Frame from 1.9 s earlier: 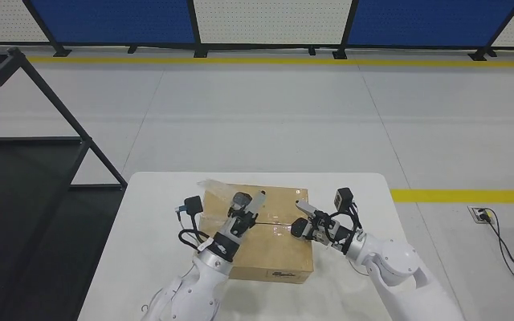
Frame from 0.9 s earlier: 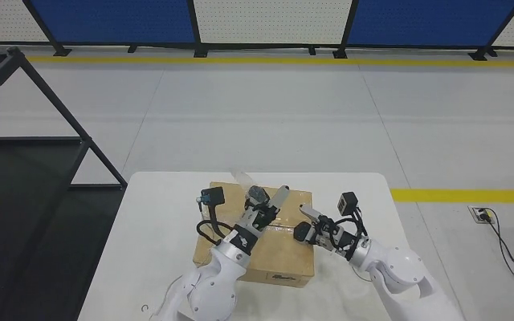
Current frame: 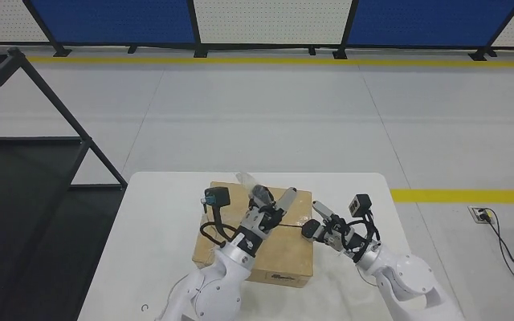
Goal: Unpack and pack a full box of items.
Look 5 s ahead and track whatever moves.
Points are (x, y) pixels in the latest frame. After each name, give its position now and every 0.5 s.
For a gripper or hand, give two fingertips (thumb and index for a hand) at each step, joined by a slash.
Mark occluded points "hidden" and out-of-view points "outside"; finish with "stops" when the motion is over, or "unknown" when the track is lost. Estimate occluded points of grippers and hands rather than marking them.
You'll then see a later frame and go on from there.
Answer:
clear tape strip: (242, 200) (251, 215) (255, 221) stops
robot's left gripper: (262, 189)/(295, 190) (274, 190)/(310, 191) (270, 189)/(300, 193) (203, 194)/(210, 197) (163, 214)/(160, 208) (168, 220)/(161, 213) (191, 217)/(187, 207) (200, 216)/(200, 205) (208, 214)/(210, 199) stops
robot's right gripper: (315, 202)/(305, 228) (315, 205)/(305, 231) (314, 205)/(304, 231) (313, 206)/(307, 231) (312, 207)/(309, 231) (307, 215)/(307, 221) (308, 218)/(308, 219) (305, 214)/(305, 214) (308, 220)/(308, 220) (312, 209)/(314, 235) (322, 206)/(321, 231)

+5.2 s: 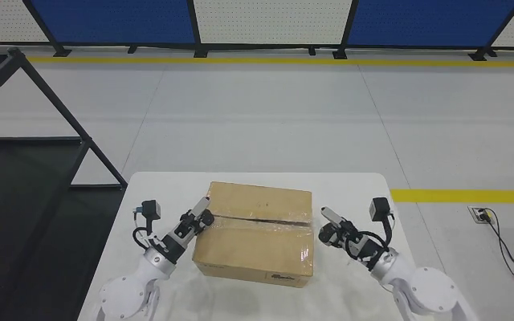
robot's left gripper: (207, 212)/(206, 198) (196, 207)/(182, 199) (197, 212)/(183, 207) (210, 213)/(207, 188) (217, 207)/(213, 178) (217, 208)/(216, 177) (217, 209)/(215, 179) (218, 209)/(215, 179) (217, 208)/(214, 178) stops
robot's right gripper: (323, 208)/(323, 230) (352, 201)/(334, 217) (335, 203)/(321, 221) (307, 195)/(301, 216) (282, 194)/(280, 219) (262, 192)/(266, 219) (248, 195)/(255, 221) (243, 193)/(254, 217) (262, 193)/(271, 219) (272, 202)/(278, 217) (278, 216)/(278, 216)

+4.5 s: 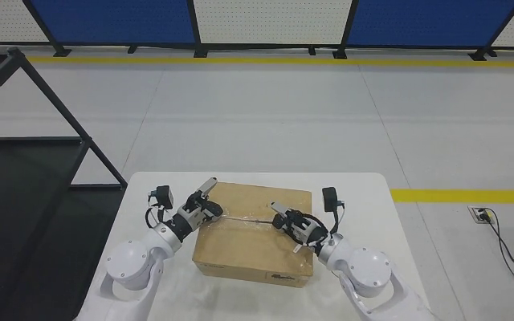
robot's left gripper: (217, 208)/(214, 178) (215, 208)/(211, 178) (215, 209)/(209, 179) (203, 204)/(189, 178) (198, 206)/(183, 180) (193, 202)/(175, 176) (198, 200)/(182, 174) (200, 199)/(186, 173) (201, 200)/(188, 173) (199, 202)/(185, 176) (176, 203)/(153, 178)
robot's right gripper: (272, 202)/(278, 217) (278, 216)/(278, 216) (283, 211)/(283, 211) (274, 210)/(274, 210) (270, 217)/(271, 217) (269, 216)/(269, 216) (294, 219)/(294, 219) (313, 220)/(313, 220) (318, 223)/(318, 223) (316, 219)/(316, 219) (279, 215)/(279, 215)

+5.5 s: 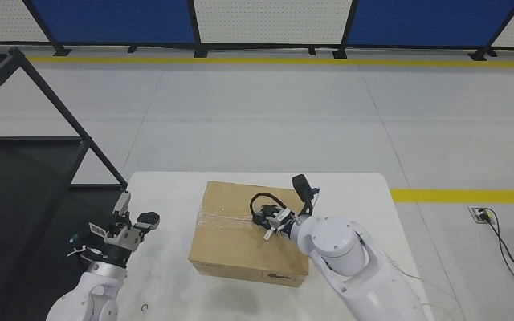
human hand: outside outside outside outside outside (398, 1)/(397, 5) (227, 1)/(231, 6) (47, 1)/(44, 5) outside outside outside
robot's left gripper: (154, 216)/(124, 192) (153, 217)/(124, 192) (168, 214)/(143, 189) (200, 215)/(191, 183) (208, 203)/(208, 201) (216, 210)/(216, 210) (207, 211)/(207, 211) (196, 213)/(196, 212) (184, 215)/(184, 215) (181, 213)/(181, 213) (178, 212)/(177, 212)
robot's right gripper: (256, 210)/(256, 210) (224, 214)/(225, 214) (229, 210)/(229, 211) (260, 215)/(260, 215) (270, 221)/(270, 222) (270, 221)/(270, 222) (264, 223)/(264, 224) (243, 221)/(243, 221) (229, 215)/(230, 216) (247, 216)/(247, 216) (271, 214)/(272, 215)

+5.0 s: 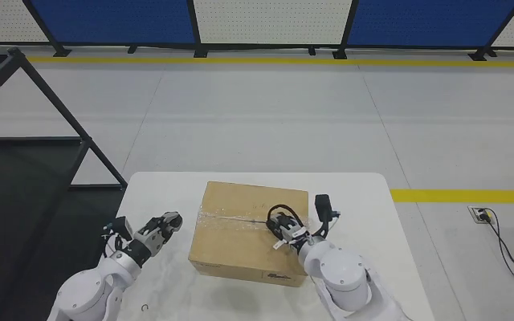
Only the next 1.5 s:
robot's left gripper: (178, 212)/(177, 212) (164, 211)/(144, 193) (167, 219)/(135, 191) (167, 219)/(135, 191)
robot's right gripper: (271, 214)/(272, 215) (293, 199)/(294, 217) (297, 194)/(297, 228) (297, 194)/(297, 228)

